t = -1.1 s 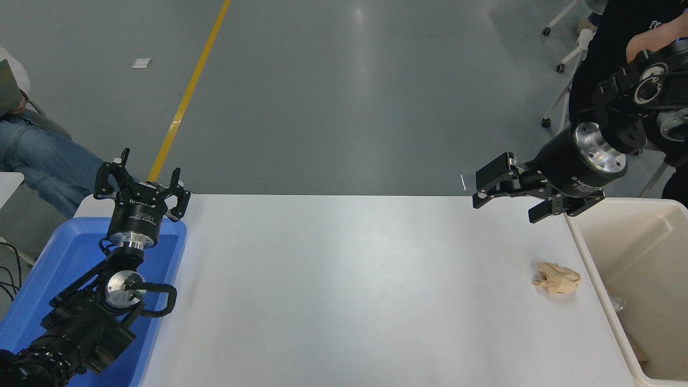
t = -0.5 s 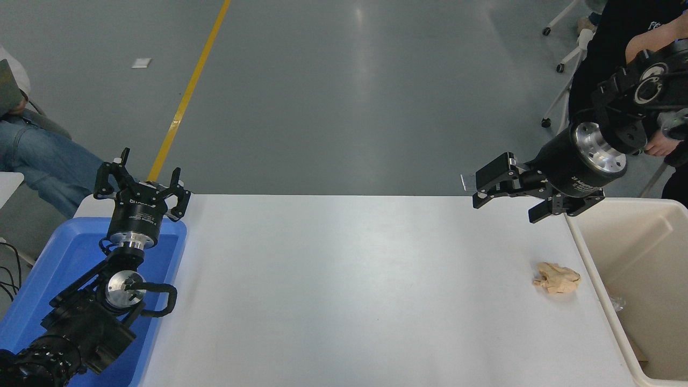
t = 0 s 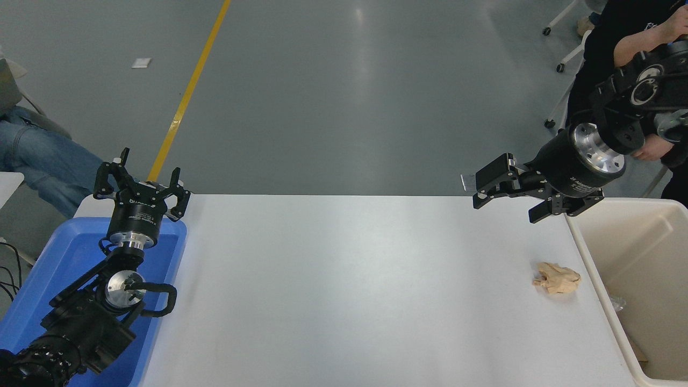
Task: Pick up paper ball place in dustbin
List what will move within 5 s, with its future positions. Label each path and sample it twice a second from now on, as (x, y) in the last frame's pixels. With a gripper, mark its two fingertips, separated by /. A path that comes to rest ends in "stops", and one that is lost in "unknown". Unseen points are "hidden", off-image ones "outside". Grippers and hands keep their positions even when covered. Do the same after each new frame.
crumpled tan paper ball: (557, 279) (557, 279) (557, 279) (557, 279) (557, 279) (557, 279) (557, 279) (557, 281) (561, 274) (576, 231) (595, 169)
robot's right gripper: (477, 201)/(529, 215) (479, 201)/(530, 216) (485, 198)/(534, 217) (528, 202)/(575, 222) (571, 207)/(617, 226) (563, 227)/(605, 248) (556, 247)/(597, 267) (554, 261)/(594, 283) (559, 284)/(559, 284) (580, 235)/(580, 235) (589, 172)/(589, 172)

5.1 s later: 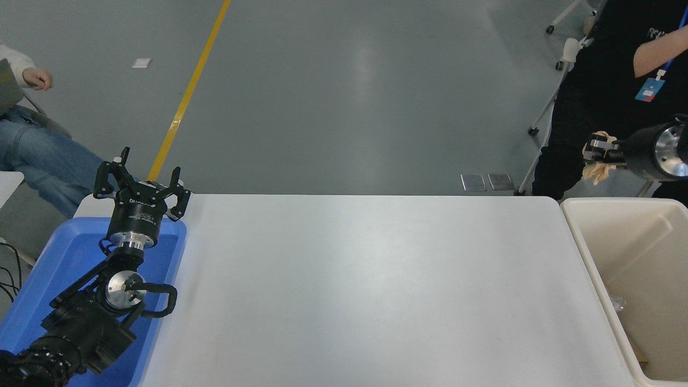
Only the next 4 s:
crumpled tan paper ball: (599, 157) (613, 137) (658, 157) (678, 214) (675, 252) (674, 264) hidden hidden hidden
robot's right gripper: (595, 159)/(595, 159) (610, 134)/(610, 134) (654, 152)/(654, 152) outside (674, 238)/outside (673, 246)/outside (669, 236)/outside (642, 148)/(677, 180) (543, 105)/(584, 126)

